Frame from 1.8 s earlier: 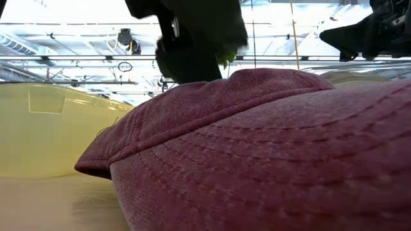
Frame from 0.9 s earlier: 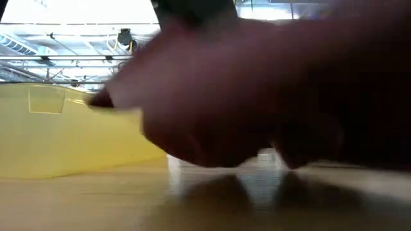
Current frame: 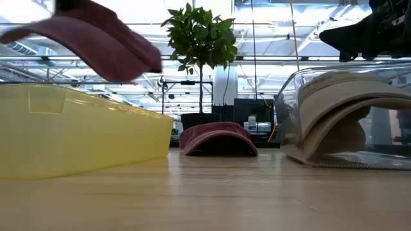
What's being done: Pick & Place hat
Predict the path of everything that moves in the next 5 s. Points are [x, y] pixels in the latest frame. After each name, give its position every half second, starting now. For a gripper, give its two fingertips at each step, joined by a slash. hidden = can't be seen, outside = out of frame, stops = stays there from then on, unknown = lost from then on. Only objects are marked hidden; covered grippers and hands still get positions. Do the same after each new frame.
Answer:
maroon visor hat: [87, 40] [87, 87] [75, 95] [67, 106] hidden hidden hidden hidden hidden hidden hidden
robot's left gripper: [72, 16]/[71, 16] [78, 56]/[77, 56] [56, 56]/[55, 56] [36, 82]/[35, 82] [53, 83]/[36, 82] outside outside [218, 64]/[219, 62] [231, 103]/[237, 101] [222, 124]/[227, 124] [218, 127]/[223, 128]

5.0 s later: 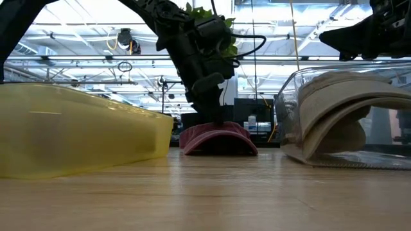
maroon visor hat: [218, 139] [217, 132] [216, 109] [172, 48] [85, 38] [80, 91] [89, 108] [87, 102] stops
robot's left gripper: [218, 127]/[223, 128] [221, 134]/[224, 134] [224, 99]/[224, 99] [169, 25]/[169, 25] [91, 15]/[91, 15] [63, 77]/[62, 77] [65, 95]/[62, 95] [67, 73]/[52, 72] [37, 21]/[15, 5] outside outside

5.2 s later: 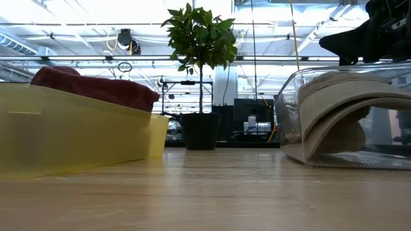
gray visor hat: hidden hidden hidden hidden hidden hidden hidden [22, 16] [52, 55] [74, 86] [70, 87]
robot's left gripper: outside outside outside outside outside outside outside outside [54, 46]/[53, 46] [30, 77]/[29, 78] [23, 89]/[20, 89]

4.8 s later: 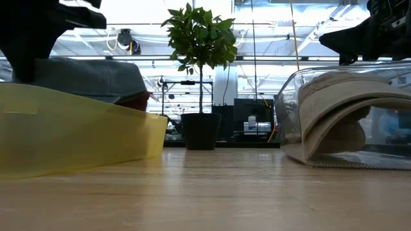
gray visor hat: [74, 88] [64, 85] stops
robot's left gripper: [29, 85]/[27, 85] [18, 83]/outside [81, 32]/[48, 28] outside [104, 13]/[103, 13] [94, 28]/[93, 27] [95, 30]/[93, 28] [95, 31]/[93, 30] [95, 32]/[93, 31] [93, 32]/[90, 30] [92, 32]/[89, 30]
robot's right gripper: [320, 48]/[320, 48] [320, 45]/[320, 45] [320, 44]/[320, 44] [333, 24]/[333, 24] outside outside outside outside outside outside outside

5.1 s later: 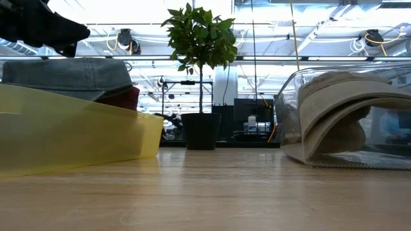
gray visor hat: hidden hidden hidden [249, 5] [193, 25] [157, 30] [161, 36] [157, 31] [141, 19] [73, 21] [64, 51]
robot's left gripper: [92, 32]/[89, 30] [88, 28]/[86, 25] outside [107, 2]/outside outside outside [166, 27]/[153, 13] [167, 43]/[163, 39] [134, 11]/[134, 11] outside [35, 25]/[35, 25]
robot's right gripper: outside outside outside outside [228, 11]/[228, 11] [190, 44]/[190, 44] [184, 34]/[184, 34] [186, 31]/[186, 31] [187, 26]/[185, 25] [253, 7]/[245, 11] [289, 3]/[281, 10]

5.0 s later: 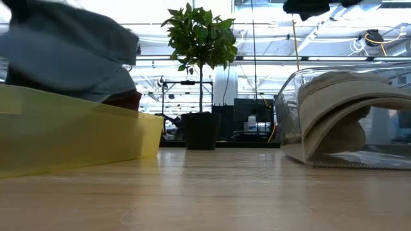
gray visor hat: [68, 87] [71, 96] stops
gray visor hat: [64, 51] [71, 75] [72, 80] [73, 76] [73, 77] [71, 84] stops
robot's left gripper: [35, 25]/[35, 25] [31, 78]/[30, 78] [32, 77]/[25, 76] [57, 21]/[41, 14] [87, 69]/[86, 69] [67, 130]/[67, 130] [96, 65]/[88, 63] outside outside [88, 19]/[88, 19] [89, 47]/[89, 47]
robot's right gripper: [289, 3]/[281, 10] [295, 3]/[286, 11] [299, 8]/[291, 15] [297, 11]/[289, 17] [290, 62]/[290, 62] [291, 83]/[291, 83] [289, 53]/[289, 53] [306, 19]/[306, 19] [310, 20]/[310, 20] [313, 48]/[313, 48] [316, 63]/[316, 63]

